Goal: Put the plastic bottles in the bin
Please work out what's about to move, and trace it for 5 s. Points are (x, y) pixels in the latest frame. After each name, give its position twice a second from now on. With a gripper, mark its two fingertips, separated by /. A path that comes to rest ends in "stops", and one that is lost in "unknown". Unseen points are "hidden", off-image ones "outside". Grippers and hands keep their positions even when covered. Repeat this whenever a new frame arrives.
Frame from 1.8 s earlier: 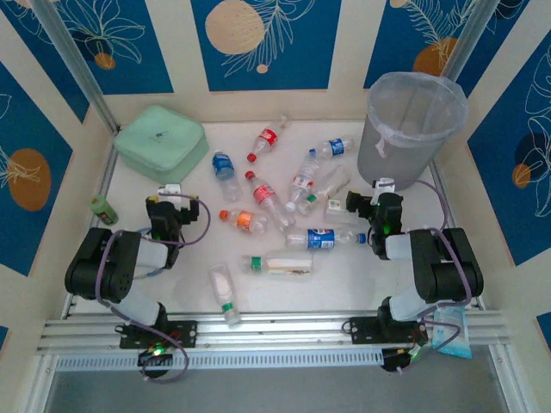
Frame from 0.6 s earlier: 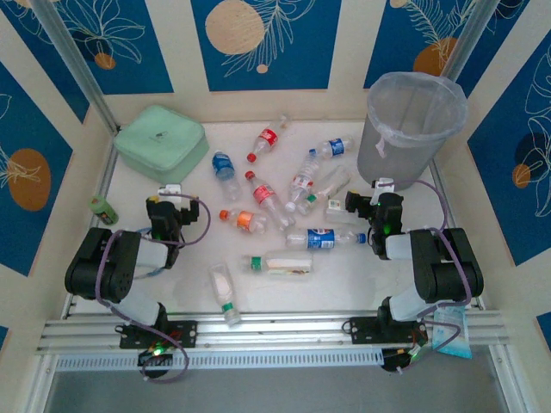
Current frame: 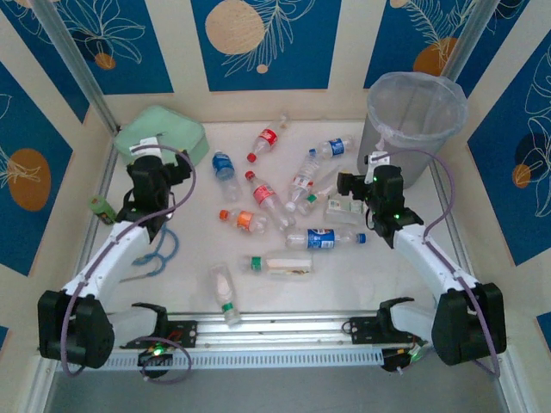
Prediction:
blue-label bottle with white cap: (226, 176) (226, 176) (226, 169) (227, 162) (242, 162) (278, 173) (297, 176) (308, 178) (327, 154) (353, 137) (386, 123)
robot's left gripper: (146, 161)/(179, 153) (198, 175)/(226, 166) (214, 190)/(235, 181) (223, 182)/(236, 178) (233, 174)/(246, 173) (263, 195)/(273, 197) (282, 194)/(291, 197) (292, 196)/(300, 200) (276, 188)/(302, 196) (248, 204)/(277, 208) (231, 214)/(260, 215)
robot's right gripper: (346, 175)/(378, 175) (328, 200)/(358, 204) (320, 206)/(348, 210) (312, 191)/(339, 201) (295, 158)/(318, 170) (302, 154)/(320, 166) (305, 152)/(323, 163) (310, 157)/(321, 168) (321, 144)/(330, 151) (395, 84)/(411, 89) (426, 76)/(444, 81)

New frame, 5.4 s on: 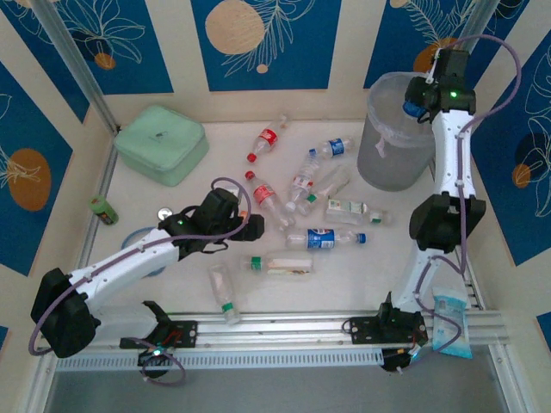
blue-label bottle with white cap: (412, 113) (401, 131) hidden hidden hidden hidden hidden hidden hidden hidden hidden
white-label bottle with green neck band: (224, 293) (224, 293) (224, 293) (224, 293) (222, 293) (233, 262) (258, 220) (277, 203) (287, 205) (286, 204) (300, 181)
robot's left gripper: (227, 222)/(258, 223) (217, 241)/(247, 241) (213, 266)/(242, 261) (211, 285)/(241, 279) (210, 295)/(233, 287) (227, 267)/(241, 263) (256, 201)/(269, 202) (268, 205)/(280, 208) (280, 201)/(290, 205) (278, 200)/(289, 203) (264, 201)/(284, 207)
robot's right gripper: (417, 91)/(433, 95) (397, 125)/(412, 127) (392, 127)/(414, 132) (393, 117)/(420, 127) (400, 81)/(428, 94) (390, 80)/(413, 97) (338, 114)/(358, 123) (297, 166)/(311, 169) (283, 177)/(295, 180) (280, 177)/(287, 180) (299, 156)/(308, 160)

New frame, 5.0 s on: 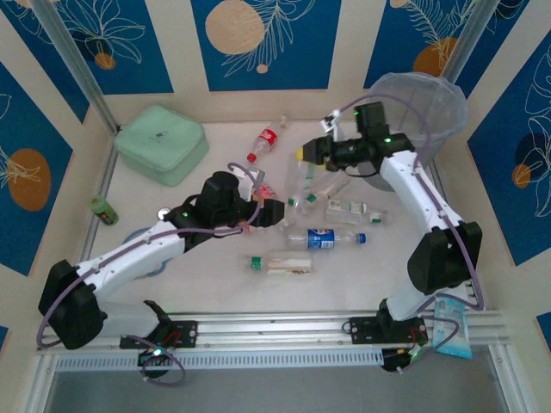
white-label bottle with green neck band: (300, 181) (393, 89) (403, 102) (406, 115) (399, 128) hidden hidden hidden hidden hidden hidden
red-label cola bottle: (269, 139) (269, 139) (269, 139) (269, 139) (269, 139) (269, 139) (269, 139) (269, 139) (267, 137) (266, 135) (261, 126)
robot's left gripper: (264, 201)/(284, 207) (256, 205)/(278, 210) (245, 210)/(269, 214) (239, 216)/(264, 219) (241, 219)/(266, 222) (240, 218)/(265, 222) (238, 173)/(265, 178) (238, 137)/(264, 141) (247, 146)/(271, 150) (253, 150)/(264, 151) (250, 148)/(259, 148)
robot's right gripper: (298, 158)/(307, 161) (397, 71)/(415, 74) (407, 74)/(424, 77) (392, 114)/(406, 118) (387, 125)/(410, 133) (401, 98)/(429, 108) (385, 104)/(413, 113) (362, 150)/(382, 160) (363, 166)/(384, 175) (362, 169)/(383, 179) (360, 164)/(378, 175)

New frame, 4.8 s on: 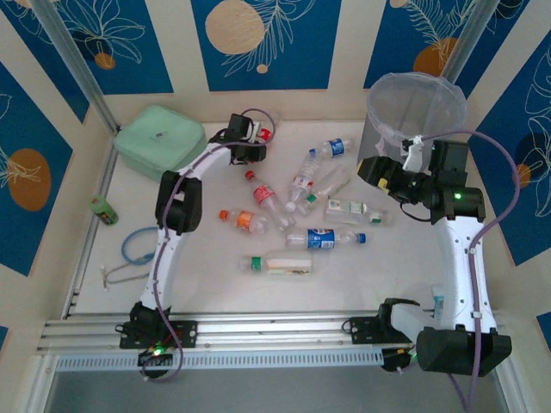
red-label cola bottle: (265, 134) (255, 118) (265, 159) (272, 178) (278, 182) (300, 166) (373, 109) (409, 104) (411, 114) (405, 126) (397, 140)
grey bin with plastic liner: (410, 130) (410, 130) (410, 130) (410, 130) (410, 130) (410, 130) (410, 130) (410, 130) (410, 130) (410, 130) (402, 146)
robot's left gripper: (254, 152)/(262, 153) (243, 145)/(251, 145) (255, 206)/(263, 209) (257, 210)/(264, 212) (266, 212)/(273, 214) (264, 211)/(276, 215) (254, 213)/(270, 217) (254, 214)/(270, 217) (252, 216)/(269, 219) (251, 219)/(268, 222) (247, 223)/(265, 225)
robot's right gripper: (360, 169)/(379, 180) (358, 163)/(373, 171) (307, 154)/(324, 164) (281, 157)/(296, 166) (283, 153)/(296, 162) (295, 148)/(304, 155) (413, 66)/(434, 70) (438, 59)/(462, 61) (405, 85)/(427, 82) (404, 111)/(422, 109) (390, 123)/(407, 125)

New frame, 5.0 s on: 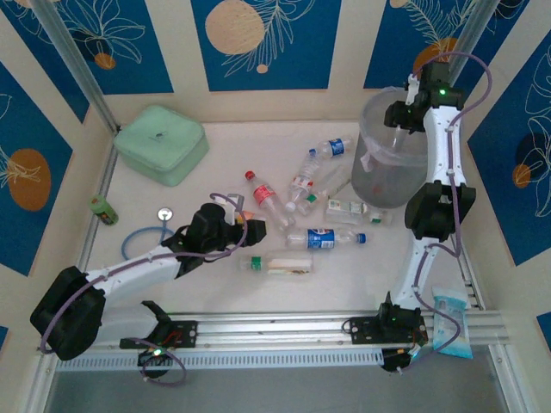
red-label cola bottle: (397, 140) (381, 159) (389, 164) (391, 167) (392, 170) (393, 170) (393, 170) (387, 178) (379, 188) (372, 198) (370, 200)
orange-label bottle: (244, 221) (244, 219) (245, 219) (247, 220) (249, 220) (250, 222) (251, 221) (253, 214) (256, 205) (259, 195) (269, 191)
white-label bottle with green cap: (282, 263) (282, 267) (279, 271) (277, 271) (275, 272) (274, 272) (274, 272) (272, 274) (271, 278) stops
grey bin with plastic liner: (402, 146) (383, 166) (389, 165) (390, 166) (391, 167) (392, 166) (393, 166) (388, 172) (382, 179) (377, 186) (375, 188)
Pepsi bottle with blue cap: (324, 238) (320, 254) (313, 266) (313, 267) (313, 267) (313, 268) (313, 268) (311, 268) (309, 269) stops
square clear bottle with printed label: (356, 213) (346, 236) (346, 236) (346, 236) (346, 236) (346, 236) (346, 236) (341, 240) (335, 245) (328, 249) (327, 250)
robot's left gripper: (247, 223)/(265, 225) (241, 227)/(260, 228) (238, 227)/(259, 229) (233, 226)/(256, 227) (228, 231)/(248, 219) (244, 233)/(258, 214) (251, 226)/(257, 215) (252, 217)/(258, 210) (234, 204)/(242, 201) (248, 205)/(256, 205) (270, 198)/(276, 201)
robot's right gripper: (391, 123)/(408, 125) (381, 137)/(397, 143) (397, 143)/(413, 150) (401, 117)/(426, 129) (382, 120)/(404, 132) (375, 126)/(397, 136) (375, 138)/(396, 147) (360, 164)/(377, 172) (314, 173)/(334, 171) (319, 147)/(342, 142) (272, 166)/(294, 158)

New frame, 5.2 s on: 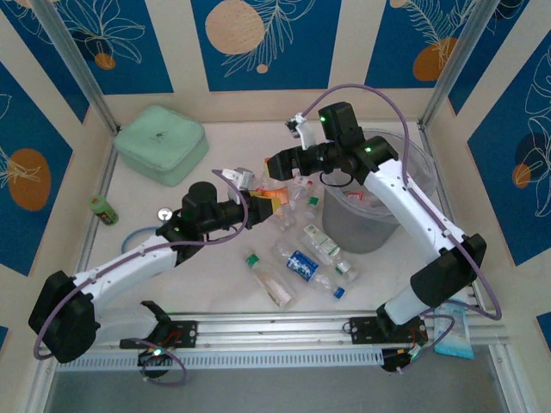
orange-label bottle: (274, 189) (275, 186) (309, 162) (368, 147) (375, 182) (366, 195) hidden hidden hidden hidden hidden
white-label bottle with green cap: (270, 281) (270, 281) (270, 281) (270, 281) (270, 281) (270, 281) (270, 281) (270, 281) (270, 281) (268, 277) (265, 269)
robot's left gripper: (272, 197)/(276, 200) (275, 198)/(280, 201) (258, 197)/(277, 206) (249, 204)/(272, 211) (247, 211)/(270, 217) (245, 214)/(269, 220) (238, 221)/(263, 226) (238, 249)/(265, 246) (250, 283)/(275, 266) (259, 282)/(274, 269) (252, 247)/(262, 241)
robot's right gripper: (267, 170)/(285, 163) (271, 168)/(276, 166) (288, 139)/(295, 136) (397, 110)/(407, 110) (377, 154)/(386, 155) (371, 166)/(388, 167) (371, 156)/(392, 159) (358, 132)/(377, 135) (357, 135)/(376, 137) (368, 137)/(387, 139) (359, 139)/(376, 140)

